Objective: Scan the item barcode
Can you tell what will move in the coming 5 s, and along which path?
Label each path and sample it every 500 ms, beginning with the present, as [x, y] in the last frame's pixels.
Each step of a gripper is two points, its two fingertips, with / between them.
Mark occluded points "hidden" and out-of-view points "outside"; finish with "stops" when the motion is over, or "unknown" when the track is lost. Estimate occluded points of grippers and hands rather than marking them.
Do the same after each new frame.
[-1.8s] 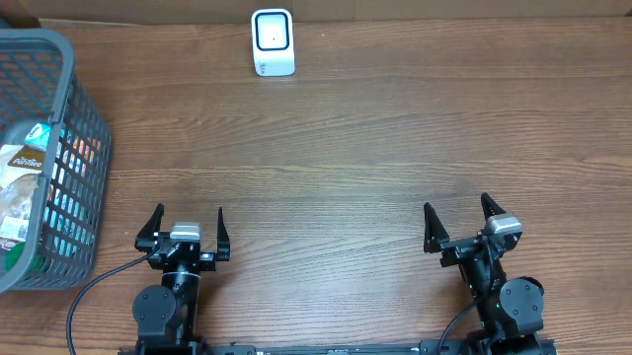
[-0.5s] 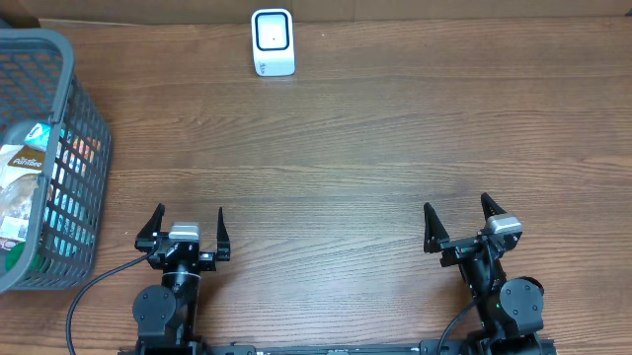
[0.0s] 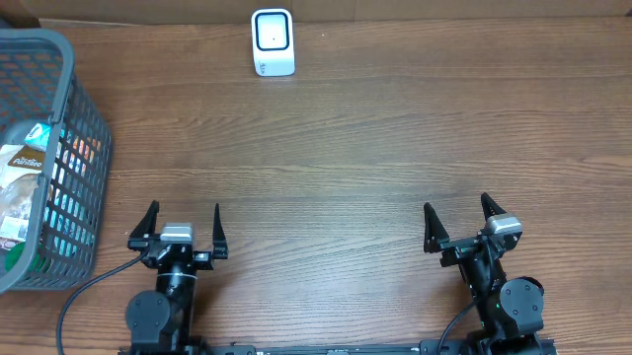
robot's left gripper: [157, 202]/[214, 205] [144, 188]/[207, 194] [152, 149]/[215, 159] [175, 141]/[229, 149] [49, 125]/[107, 90] outside outside outside/[26, 228] [4, 281]/[33, 232] [17, 284]/[44, 240] [19, 277]/[38, 245]

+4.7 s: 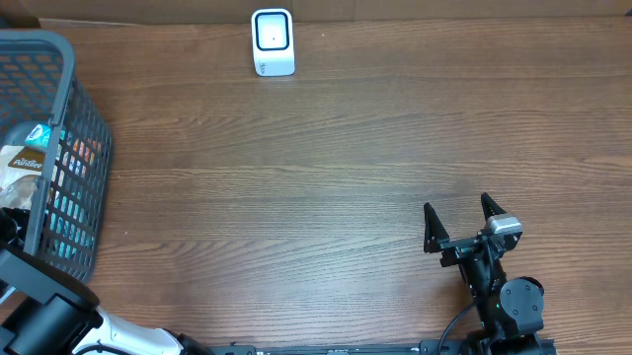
jar with green lid: hidden hidden [10, 236] [3, 192] [64, 82] [192, 80] [232, 117] [257, 152] [285, 172] [298, 180] [316, 167]
robot's left gripper: [18, 282]/[42, 242] [19, 276]/[38, 245] outside/[15, 229] outside [12, 88]/[38, 55] [164, 85]/[202, 72] [223, 127]/[257, 122] [251, 158]/[281, 156] [264, 158]/[294, 159] [280, 173]/[309, 176] [296, 159]/[325, 162]

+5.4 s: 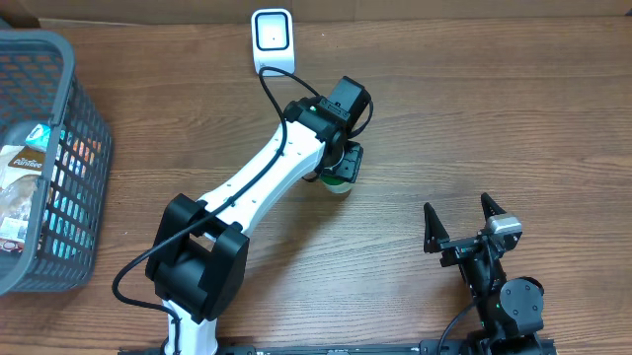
teal wipes packet: [65, 223] [65, 223] [65, 223] [65, 223] [65, 223] [65, 223] [66, 223] [73, 227] [69, 221] [19, 130] [131, 56]
robot's left gripper: [319, 163]/[348, 169] [311, 160]/[349, 171] [308, 150]/[350, 160] [181, 57]/[235, 46] outside/[27, 51] outside/[15, 146] [38, 227]/[69, 190] [63, 243]/[94, 213] [65, 238]/[80, 224] outside/[9, 115] [144, 57]/[165, 51]

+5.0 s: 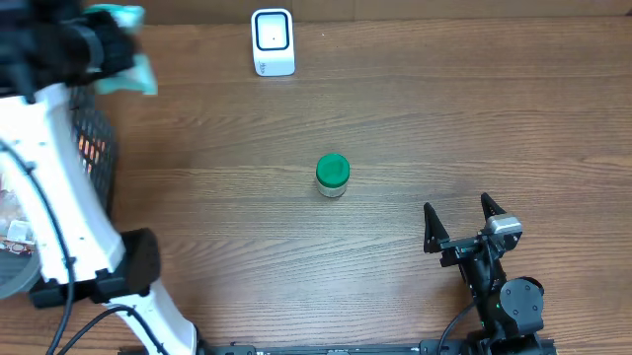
teal wipes packet: [122, 51] [248, 126] [259, 147] [270, 167] [279, 183] stops
small orange tissue pack: [84, 155] [84, 155] hidden hidden hidden [84, 155] [84, 155] [84, 155] [84, 155] [82, 156] [52, 129]
robot's left gripper: [128, 56]/[150, 48] [242, 128]/[262, 126] [260, 170]/[281, 166] [250, 164]/[296, 156] [99, 77]/[159, 52] outside/[23, 59] outside/[34, 114] [38, 148]/[76, 131] [69, 157]/[100, 144] [84, 157]/[87, 155] [56, 135]/[56, 135]

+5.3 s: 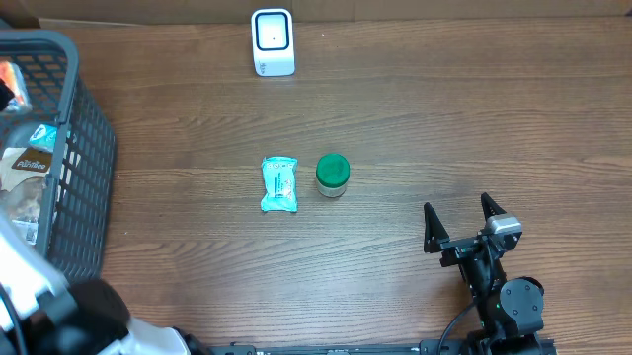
small orange tissue pack: [12, 87] [139, 94] [223, 147] [243, 179] [249, 184] [253, 188] [251, 190] stops
robot's left gripper: outside [133, 94]/[133, 94] [217, 144]/[217, 144] [237, 177]/[237, 177] [248, 183]/[249, 183] [239, 188]/[258, 178] [231, 171]/[262, 156] [175, 96]/[221, 81] outside/[24, 85] outside/[14, 155] [7, 237]/[39, 192]

